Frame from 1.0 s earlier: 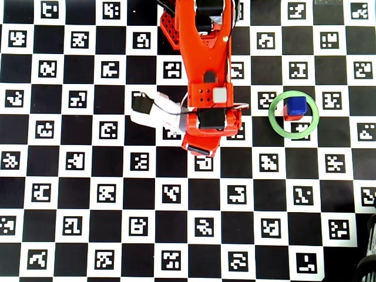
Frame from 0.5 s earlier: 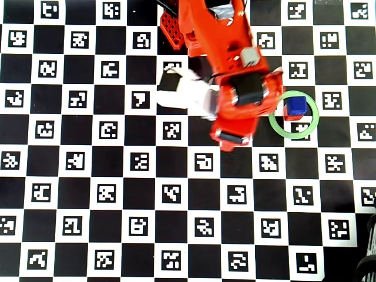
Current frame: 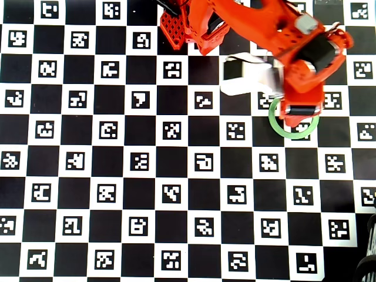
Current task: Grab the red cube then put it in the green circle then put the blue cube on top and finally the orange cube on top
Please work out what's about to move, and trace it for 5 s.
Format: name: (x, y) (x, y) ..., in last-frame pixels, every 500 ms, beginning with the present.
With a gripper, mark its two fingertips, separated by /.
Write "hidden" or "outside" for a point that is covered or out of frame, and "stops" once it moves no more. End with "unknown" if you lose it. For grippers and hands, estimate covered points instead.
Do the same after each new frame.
orange cube: hidden (312, 99) (305, 101) (300, 99) (304, 100) (303, 101) (301, 100) (301, 100) (302, 100) (302, 99) hidden
red robot gripper: (293, 103)/(292, 125) (312, 93)/(312, 114) (305, 95)/(305, 115) (300, 93)/(300, 115) (304, 94)/(304, 115) (303, 95)/(303, 115) (301, 95)/(301, 115) (301, 95)/(301, 115) (301, 95)/(301, 115) (301, 94)/(299, 118) (300, 92)/(295, 130)

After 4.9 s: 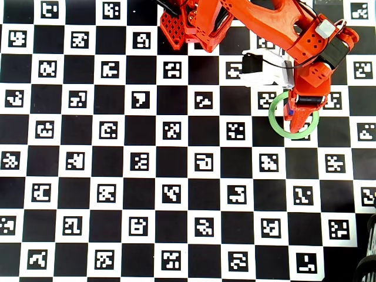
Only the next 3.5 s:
red robot gripper: (300, 93)/(294, 132) (303, 85)/(301, 123) (243, 100)/(247, 131) (205, 108)/(210, 132) (199, 105)/(201, 121) (194, 102)/(192, 110) (193, 100)/(191, 106) (193, 99)/(191, 105)

